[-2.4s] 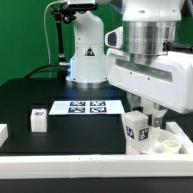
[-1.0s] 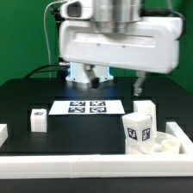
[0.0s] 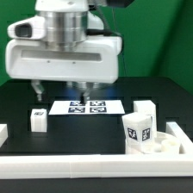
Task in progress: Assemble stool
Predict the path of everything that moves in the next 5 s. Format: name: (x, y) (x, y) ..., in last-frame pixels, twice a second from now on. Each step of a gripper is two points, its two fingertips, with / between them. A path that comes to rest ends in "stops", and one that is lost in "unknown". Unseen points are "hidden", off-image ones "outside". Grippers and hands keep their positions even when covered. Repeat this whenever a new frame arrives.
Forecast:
white tagged stool leg: (39, 120) (39, 120) (39, 120) (39, 120) (39, 120) (39, 120) (39, 120) (39, 120) (42, 115) (46, 110) (50, 104)
gripper: (43, 102)/(76, 104) (25, 108)/(57, 110) (12, 114)/(41, 114) (14, 114)/(43, 114) (22, 114)/(51, 111) (21, 116)/(50, 117) (21, 116)/(49, 117) (23, 119)/(51, 120) (24, 124)/(49, 125) (31, 125)/(45, 125) (44, 100)/(59, 102)

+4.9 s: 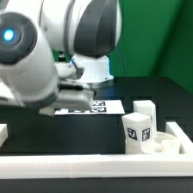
white tagged stool leg: (48, 106) (59, 95) (70, 84) (85, 82) (103, 78) (121, 70) (140, 71) (158, 72) (170, 78) (182, 97) (177, 102)
gripper: (39, 109)/(54, 110) (43, 96)/(58, 98) (58, 87)/(73, 90) (72, 85)/(88, 87) (102, 64)/(119, 65) (110, 61)/(128, 62) (141, 57)/(160, 56) (149, 59)/(170, 61) (162, 60)/(184, 61) (176, 80)/outside (171, 84)/(191, 85)

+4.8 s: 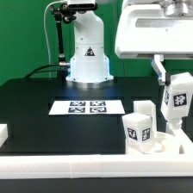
white tagged stool leg: (177, 99) (176, 106) (177, 111) (178, 113) (178, 116) (177, 118) (175, 118) (175, 121) (176, 124) stops
gripper: (170, 84)/(191, 84) (168, 90)/(188, 90) (171, 95)/(189, 95) (167, 96)/(184, 97) (172, 101)/(189, 102) (173, 102)/(190, 103) (169, 102)/(186, 103) (171, 108)/(187, 109) (171, 111)/(187, 112) (163, 107)/outside (166, 84)/outside

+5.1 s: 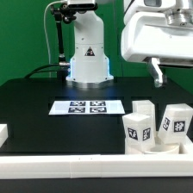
gripper: (166, 86)/outside (159, 90)/(191, 92) (156, 86)/(190, 86) (160, 90)/(191, 91) (158, 92)/(179, 90) (154, 93)/(179, 88) (163, 96)/(178, 89) (168, 101)/(171, 92) (186, 113)/(175, 101) (185, 119)/(174, 106) (177, 124)/(168, 110)

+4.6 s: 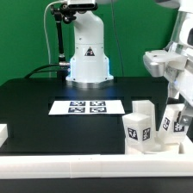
white tagged stool leg: (176, 125) (175, 125) (175, 126) (169, 127) (163, 128) (156, 129) (153, 130) (152, 130) (153, 130) (156, 130) (160, 130)
white tagged stool leg: (139, 132) (138, 133) (137, 133) (130, 132) (122, 131) (117, 129) (115, 128) (118, 127) (120, 126) (126, 124) (131, 125)
white tagged stool leg: (144, 119) (144, 119) (144, 119) (141, 119) (139, 119) (137, 119) (139, 119) (148, 119) (154, 119) (162, 120) (167, 120)
round white stool seat: (152, 146) (152, 146) (151, 147) (146, 147) (141, 147) (136, 146) (135, 146) (139, 146) (143, 146) (148, 145) (153, 146)
gripper: (183, 121)/(173, 108) (176, 125)/(167, 111) (171, 121)/(168, 114) (157, 121)/(162, 114) (153, 120)/(164, 116) (144, 120)/(161, 118) (143, 119)/(162, 120) (144, 118)/(163, 122) (150, 119)/(167, 123) (155, 119)/(167, 125) (166, 121)/(171, 127)

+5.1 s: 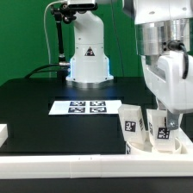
gripper: (167, 121)/(171, 127) (170, 121)/(169, 127) (174, 110)/(175, 121) (173, 105)/(179, 115) (164, 99)/(191, 107) (158, 101)/outside (155, 101)/outside (156, 104)/(191, 99) (153, 109)/(180, 101) (153, 117)/(171, 108) (151, 124)/(170, 114)

